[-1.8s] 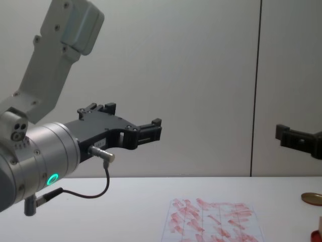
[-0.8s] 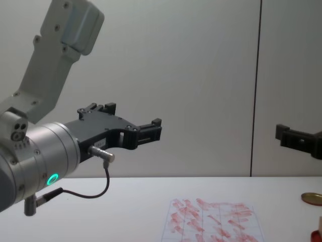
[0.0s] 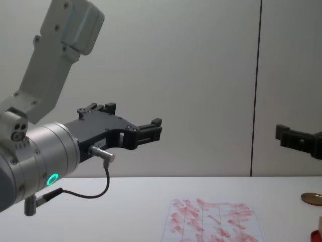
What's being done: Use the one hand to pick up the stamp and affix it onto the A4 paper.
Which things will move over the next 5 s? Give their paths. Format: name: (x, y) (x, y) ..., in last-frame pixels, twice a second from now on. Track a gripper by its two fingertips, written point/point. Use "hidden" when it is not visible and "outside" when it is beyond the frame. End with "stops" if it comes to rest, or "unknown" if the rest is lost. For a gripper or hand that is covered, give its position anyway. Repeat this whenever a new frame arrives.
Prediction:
robot's right gripper: (277, 132)/outside (277, 132)/outside (277, 132)/outside (287, 143)/outside (291, 155)/outside (295, 162)/outside (304, 177)/outside (303, 195)/outside (305, 213)/outside (316, 226)/outside (318, 227)/outside

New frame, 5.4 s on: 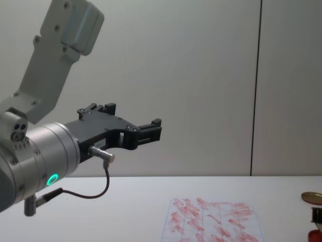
wooden stamp: (321, 219) (321, 223) (321, 229) (321, 234) (319, 230) (303, 214) (270, 213) (238, 230) (218, 241) (213, 241) (213, 241)
red ink pad: (321, 238) (321, 238) (321, 240) (321, 241) (317, 238) (313, 236) (312, 237) hidden hidden hidden hidden
robot's right gripper: (318, 218)/outside (321, 222)/outside (319, 233)/outside (317, 241)/outside (316, 238)/outside (300, 210)/(310, 211) (265, 205)/(274, 206) (228, 233)/(237, 233) outside outside outside

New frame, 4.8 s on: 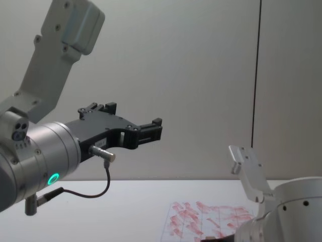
wooden stamp: (212, 241) (214, 241) (216, 241) (222, 228) (240, 211) (266, 198) (289, 194) (303, 213) (314, 222) (315, 227) (315, 227)
paper with red marks: (212, 232) (214, 233) (216, 232) (218, 227) (219, 225) (219, 227) stops
robot's right gripper: outside outside outside outside (224, 185)/(233, 185) (258, 166)/(267, 166) (281, 194)/(290, 195) (295, 215)/(305, 215) (306, 223)/(316, 224) (294, 220)/outside (286, 193)/outside

